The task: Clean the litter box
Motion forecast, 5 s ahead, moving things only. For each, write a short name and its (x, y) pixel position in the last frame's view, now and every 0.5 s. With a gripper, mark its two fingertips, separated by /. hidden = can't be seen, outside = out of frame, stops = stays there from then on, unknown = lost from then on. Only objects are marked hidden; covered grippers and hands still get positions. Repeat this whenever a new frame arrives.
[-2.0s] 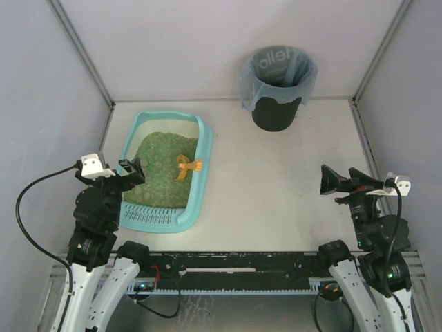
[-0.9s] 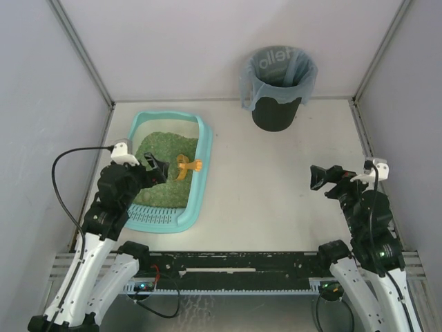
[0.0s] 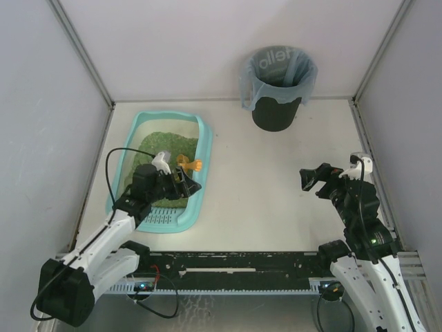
turquoise litter box: (164, 171) (166, 171) (185, 171) (228, 172) (231, 172) (231, 172) (231, 172) (231, 172) (231, 172) (239, 170) (242, 170)
orange slotted scoop: (187, 167) (190, 166) (211, 164) (255, 167) (257, 169) (257, 169) (257, 169) (257, 169) (257, 169) (262, 166) (264, 163)
robot's left gripper: (187, 189)/(201, 186) (205, 191)/(211, 190) (229, 183)/(235, 182) (272, 193)/(278, 192) (261, 185)/(278, 187) (221, 166)/(239, 171) (163, 158)/(186, 160) (177, 177)/(197, 179) (186, 183)/(204, 185) (195, 187)/(213, 191) (198, 186)/(216, 189)
robot's right gripper: (302, 170)/(323, 174) (300, 170)/(321, 174) (302, 172)/(323, 176) (307, 177)/(329, 181) (308, 175)/(330, 180) (305, 159)/(327, 165) (303, 106)/(323, 116) (283, 115)/(304, 120) (289, 149)/(311, 152) (291, 159)/(312, 162) (304, 154)/(321, 161)

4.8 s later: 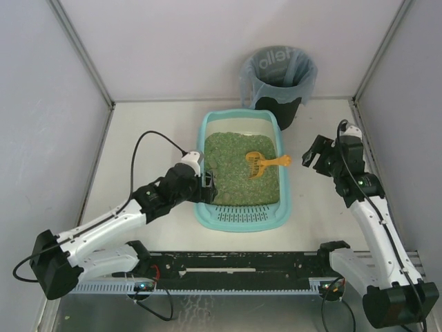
orange slotted scoop: (264, 163) (264, 163) (264, 163) (264, 163) (264, 163) (264, 163) (256, 159) (263, 165) (261, 164) stops
robot's left gripper: (199, 188)/(217, 191) (197, 185)/(215, 188) (197, 185)/(215, 188) (189, 179)/(207, 180) (186, 176)/(205, 178) (185, 174)/(204, 177) (183, 155)/(205, 165) (220, 150)/(235, 172) (252, 153)/(260, 177) (263, 165)/(266, 175) (264, 168)/(264, 169)
robot's right gripper: (305, 156)/(324, 162) (289, 162)/(303, 168) (284, 158)/(297, 163) (301, 150)/(316, 157) (285, 162)/(298, 166) (282, 161)/(285, 161) (272, 158)/(274, 158) (273, 167)/(275, 166) (274, 167)/(277, 166) (273, 169)/(275, 168) (270, 169)/(282, 163)

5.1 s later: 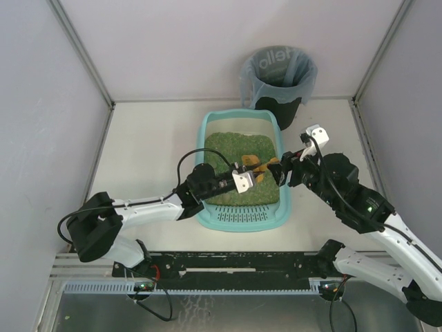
orange slotted scoop: (259, 167) (258, 167) (258, 170) (257, 171) (256, 172) (259, 165) (252, 160) (240, 154) (233, 145) (228, 146) (225, 154)
robot's left gripper: (263, 167)/(264, 169) (262, 164)/(264, 167) (261, 167)/(263, 170) (262, 168)/(263, 171) (256, 163)/(262, 176) (209, 151)/(229, 161) (188, 172)/(201, 172) (196, 180)/(205, 181) stops
robot's right gripper: (269, 165)/(283, 159) (256, 164)/(268, 160) (258, 163)/(270, 159) (253, 163)/(260, 160) (256, 162)/(258, 161) (259, 154)/(262, 153) (252, 147)/(255, 146) (242, 137)/(244, 137) (233, 128)/(235, 127) (223, 134)/(225, 134) (216, 144)/(218, 143)

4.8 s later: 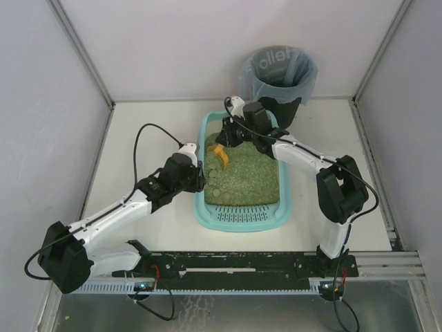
orange slotted scoop: (223, 150) (230, 161) (233, 168) (247, 162) (261, 160) (258, 159) (247, 160) (234, 163) (231, 162) (250, 154) (257, 154)
robot's left gripper: (198, 180)/(205, 181) (198, 180)/(205, 181) (195, 180)/(206, 181) (185, 161)/(199, 163) (176, 159)/(194, 161) (187, 162)/(201, 163) (200, 172)/(206, 172) (200, 172)/(206, 173) (190, 166)/(200, 167) (172, 156)/(190, 157) (164, 153)/(188, 153)
robot's right gripper: (215, 141)/(217, 140) (229, 153)/(231, 153) (240, 164)/(241, 165) (259, 158)/(260, 159) (277, 163)/(278, 164) (270, 159)/(272, 160) (256, 158)/(258, 158) (229, 167)/(231, 167) (237, 170)/(238, 171) (258, 163)/(259, 164) (273, 166)/(274, 167)

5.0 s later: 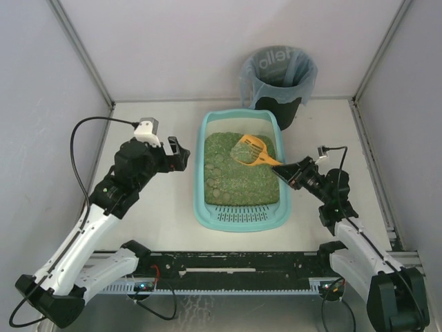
orange slotted scoop: (257, 154) (251, 162) (250, 163) (253, 164) (257, 166) stops
robot's left gripper: (164, 152)/(188, 151) (167, 146)/(189, 147) (179, 141)/(200, 149) (224, 138)/(235, 159) (256, 160)/(255, 177) (264, 160)/(263, 174) (265, 168)/(265, 171) (267, 165)/(267, 165) (265, 164)/(265, 164) (264, 163)/(264, 163) (253, 154)/(259, 164)
robot's right gripper: (272, 167)/(273, 168) (272, 169)/(272, 170) (270, 172)/(270, 173) (266, 173)/(267, 173) (272, 175)/(273, 175) (272, 178)/(274, 178) (272, 177)/(274, 177) (272, 171)/(280, 172) (274, 157)/(280, 158) (269, 158)/(274, 159) (270, 158)/(272, 158)

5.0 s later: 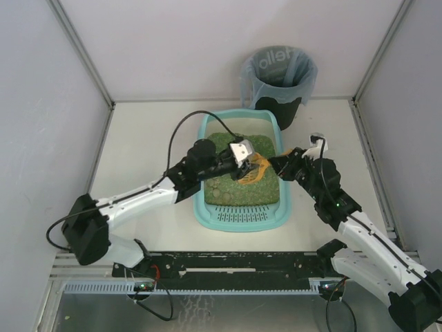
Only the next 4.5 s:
orange slotted scoop: (258, 168) (255, 162) (248, 159) (239, 157) (230, 156) (232, 157) (247, 153) (253, 158) (238, 164) (232, 167)
robot's left gripper: (254, 154)/(259, 164) (186, 150)/(202, 153) (151, 154)/(175, 154) (153, 157)/(176, 158) (153, 158)/(176, 158) (154, 158)/(176, 158) (158, 159)/(180, 159) (161, 160)/(183, 160) stops
robot's right gripper: (270, 158)/(272, 158) (264, 156)/(266, 156) (249, 142)/(251, 142) (230, 146)/(232, 146) (231, 155)/(233, 155) (238, 158)/(240, 158) (262, 153)/(263, 153) (261, 153)/(263, 153) (247, 161)/(249, 161) (232, 169)/(233, 170)

